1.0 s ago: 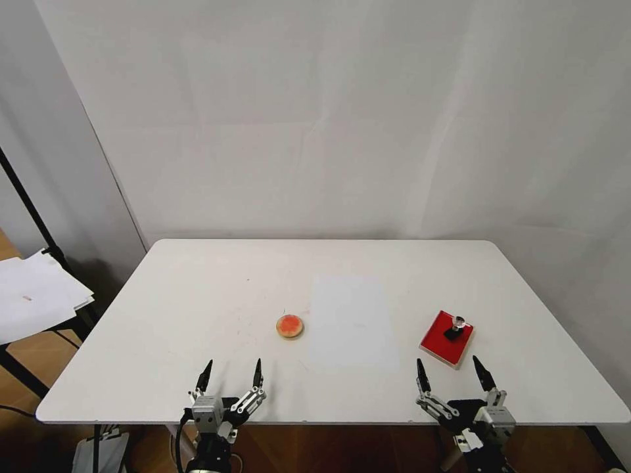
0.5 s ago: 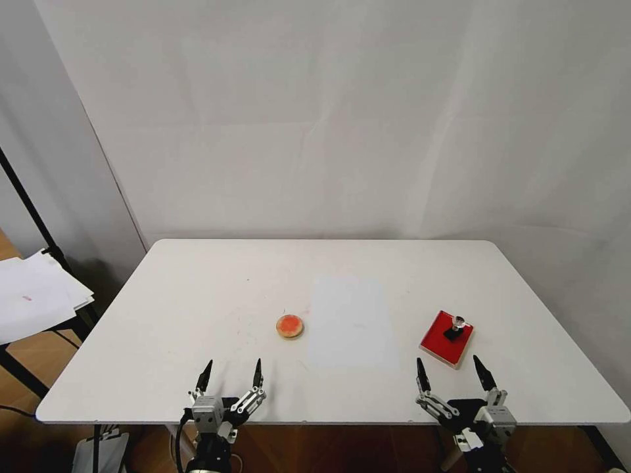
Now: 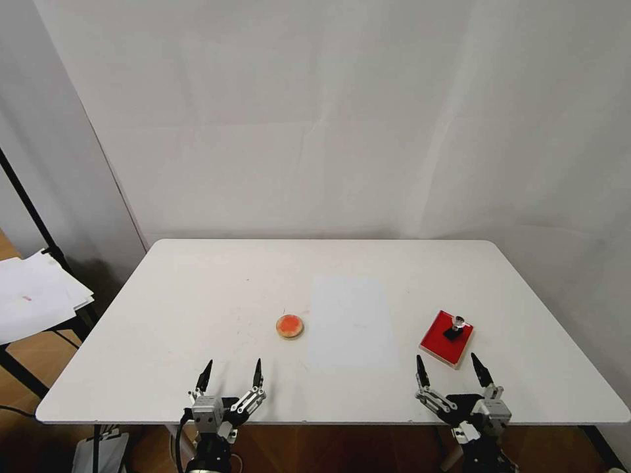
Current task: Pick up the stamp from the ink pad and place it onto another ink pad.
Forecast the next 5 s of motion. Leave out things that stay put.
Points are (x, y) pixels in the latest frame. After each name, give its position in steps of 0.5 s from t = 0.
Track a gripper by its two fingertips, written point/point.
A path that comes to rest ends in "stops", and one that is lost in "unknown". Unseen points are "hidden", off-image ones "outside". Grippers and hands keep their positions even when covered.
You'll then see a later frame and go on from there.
stamp with silver handle: (456, 328) (456, 328) (456, 328) (456, 328) (454, 328) (430, 313) (385, 318) (368, 326) (360, 328) (348, 316) (320, 310)
robot's right gripper: (472, 353)/(421, 353) (477, 330)/(432, 328) (477, 323)/(435, 321) (468, 323)/(449, 321) (458, 323)/(455, 323) (435, 307)/(432, 307) (391, 311)/(389, 311) (365, 317)/(362, 318) (362, 334)/(359, 335) (354, 302)/(351, 303) (325, 301)/(323, 302)

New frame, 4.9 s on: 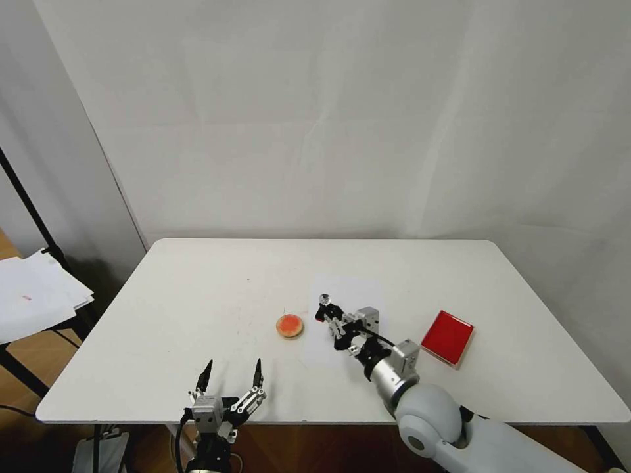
stamp with silver handle: (324, 308) (302, 315) (288, 317) (287, 314) (287, 316) stops
robot's right gripper: (333, 298)/(331, 299) (297, 311)/(295, 313) (288, 309)/(285, 310) (289, 306)/(287, 307) (291, 312)/(288, 313) (292, 312)/(287, 314) (303, 309)/(276, 319) (331, 305)/(294, 317) (424, 322)/(378, 333) (454, 352)/(402, 356) (450, 358)/(399, 360)

